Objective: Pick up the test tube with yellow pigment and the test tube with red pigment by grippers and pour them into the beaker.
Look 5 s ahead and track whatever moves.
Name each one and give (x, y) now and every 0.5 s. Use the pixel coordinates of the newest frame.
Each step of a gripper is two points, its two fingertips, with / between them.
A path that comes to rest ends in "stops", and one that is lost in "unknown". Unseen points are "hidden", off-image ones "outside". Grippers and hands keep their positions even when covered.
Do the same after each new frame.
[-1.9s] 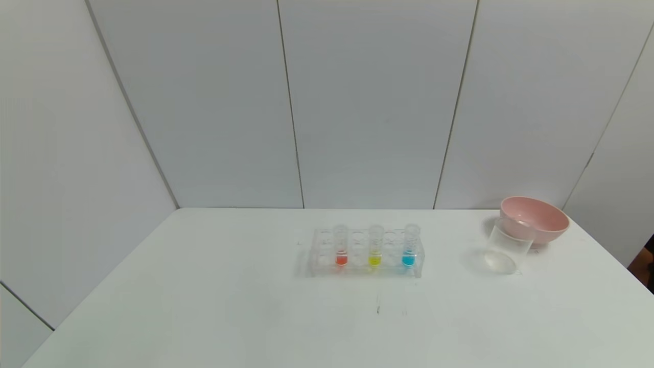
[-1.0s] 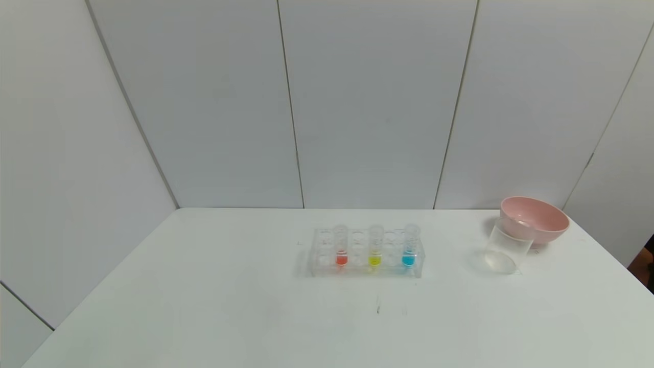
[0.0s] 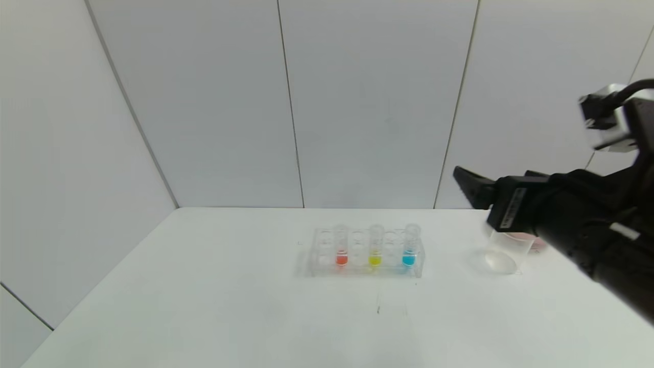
robot's right gripper: (478, 166)/(546, 170) (373, 230)/(436, 224) (321, 251)/(378, 246) (317, 249)/(366, 246) (327, 239)/(371, 238) (327, 239)/(370, 238) (335, 242)/(361, 241) (340, 242)/(352, 241) (341, 237)/(353, 237) (341, 225)/(354, 224) (339, 202)/(352, 201)

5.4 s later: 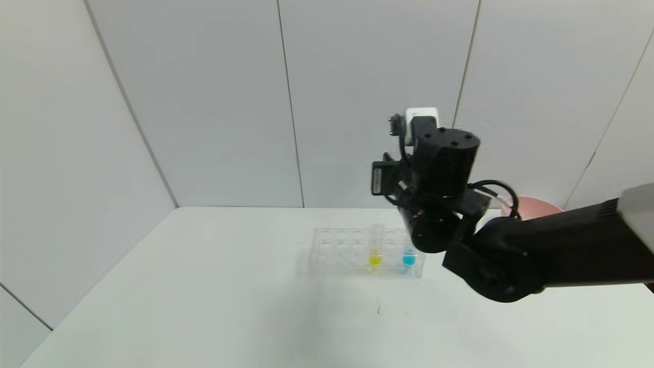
test tube with red pigment: hidden (493, 154) (567, 167) (576, 176) (575, 184) (573, 191) (569, 193) (565, 195) (561, 195) (557, 195) (554, 195)
robot's right gripper: (376, 165)/(391, 165) (462, 151)/(477, 151) (547, 163)/(562, 162) (586, 171)/(602, 167) (570, 187)/(584, 179) (561, 192)/(573, 182) (553, 196)/(563, 185) (552, 200)/(560, 189) (548, 201)/(555, 190) (545, 202)/(550, 191) (545, 200)/(549, 189)

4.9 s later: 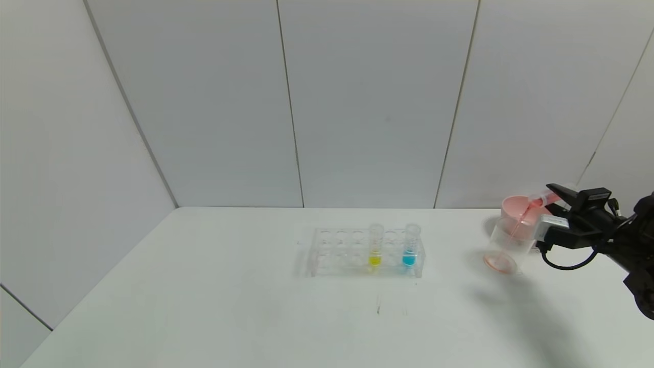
test tube with red pigment: (554, 195) (555, 194) (556, 193) (556, 192) (548, 185) (550, 184) (540, 194) (529, 212) (527, 220) stops
robot's right gripper: (544, 200)/(549, 189) (545, 199)/(550, 189) (547, 198)/(551, 187) (550, 197)/(553, 187) (537, 190)/(547, 180) (539, 180)/(552, 175) (531, 186)/(550, 180) (521, 193)/(555, 183) (520, 178)/(562, 169) (517, 178)/(564, 176) (465, 240)/(518, 232)

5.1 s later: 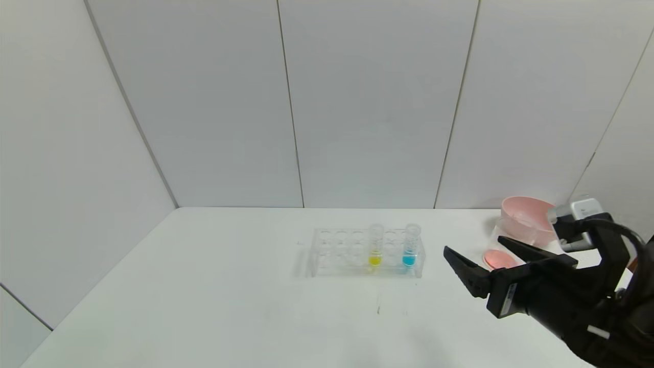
test tube with yellow pigment: (376, 247) (376, 247) (376, 247) (376, 247) (376, 247) (376, 247) (376, 247) (379, 240) (391, 215) (404, 187) (456, 184)
robot's right gripper: (452, 251)/(504, 240) (393, 279)/(445, 263) (360, 261)/(409, 251) (356, 256)/(402, 249) (357, 246)/(399, 241) (360, 243)/(392, 240) (371, 242)/(383, 241) (372, 235)/(384, 234) (377, 216)/(389, 215) (388, 180)/(402, 179) (473, 159)/(488, 157)

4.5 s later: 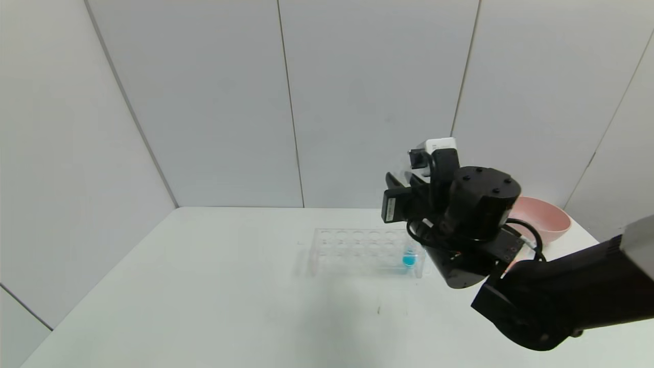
test tube with yellow pigment: (405, 185) (460, 184) (515, 182) (566, 181) (564, 186) (561, 191) (562, 195) (562, 198) (556, 199) (552, 199) (550, 199)
robot's right gripper: (391, 178)/(405, 177) (478, 158)/(493, 157) (555, 162)/(570, 159) (556, 182)/(569, 177) (555, 193)/(567, 186) (548, 193)/(558, 184) (551, 198)/(560, 188) (545, 201)/(553, 191) (541, 202)/(547, 191) stops

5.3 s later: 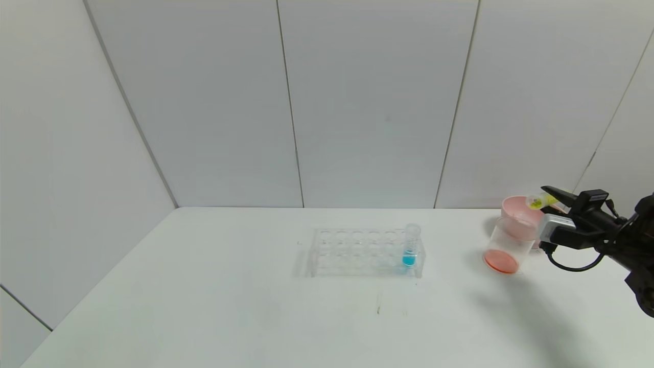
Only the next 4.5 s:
test tube with yellow pigment: (550, 199) (548, 201) (549, 205) (551, 203) (551, 202) (552, 194) (554, 183) (550, 188) (541, 199) (535, 211)
robot's right gripper: (538, 202)/(543, 191) (537, 203)/(541, 193) (538, 209)/(542, 199) (541, 207)/(544, 197) (542, 206)/(545, 195) (544, 205)/(547, 195) (541, 185)/(552, 177) (544, 183)/(557, 180) (535, 193)/(550, 190) (526, 193)/(559, 188)

